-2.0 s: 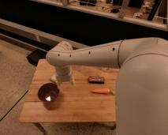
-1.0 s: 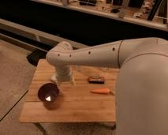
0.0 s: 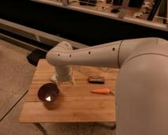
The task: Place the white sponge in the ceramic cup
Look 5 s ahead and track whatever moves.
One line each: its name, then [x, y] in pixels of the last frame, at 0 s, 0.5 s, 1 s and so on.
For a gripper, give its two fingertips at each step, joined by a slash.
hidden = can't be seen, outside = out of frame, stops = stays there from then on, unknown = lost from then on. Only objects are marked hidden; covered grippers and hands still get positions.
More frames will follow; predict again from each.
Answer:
robot's right gripper: [59, 89]/[75, 87] [59, 89]/[75, 87] [59, 89]/[75, 87] [59, 89]/[75, 87] [59, 89]/[75, 87] [57, 84]/[73, 83] [53, 79]/[68, 79] [52, 77]/[65, 76] [52, 76]/[65, 77] [50, 78]/[63, 77] [50, 78]/[63, 78]

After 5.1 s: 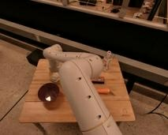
white sponge: [57, 77] [57, 77] [57, 77] [58, 76] [59, 74] [60, 72] [61, 68] [65, 62] [69, 57] [73, 53] [76, 58]
robot's right gripper: [50, 78]/[63, 78] [52, 79]/[64, 79] [55, 79]/[63, 79] [59, 77]/[60, 77] [61, 75]/[62, 75] [62, 72]/[63, 72] [63, 66]/[64, 66] [67, 60]/[68, 60] [71, 55]/[72, 54] [76, 51]/[77, 51] [78, 52]/[79, 52]

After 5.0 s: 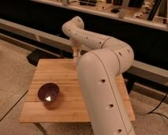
robot's right gripper: [78, 52]/[79, 52] [80, 54]/[81, 53] [80, 55]/[81, 55] [80, 57]/[81, 57] [78, 57]/[83, 56] [73, 58]/[87, 55] [73, 58]/[87, 55] [73, 58]/[87, 54] [70, 59]/[85, 54] [66, 64]/[83, 59] [65, 64]/[83, 59]

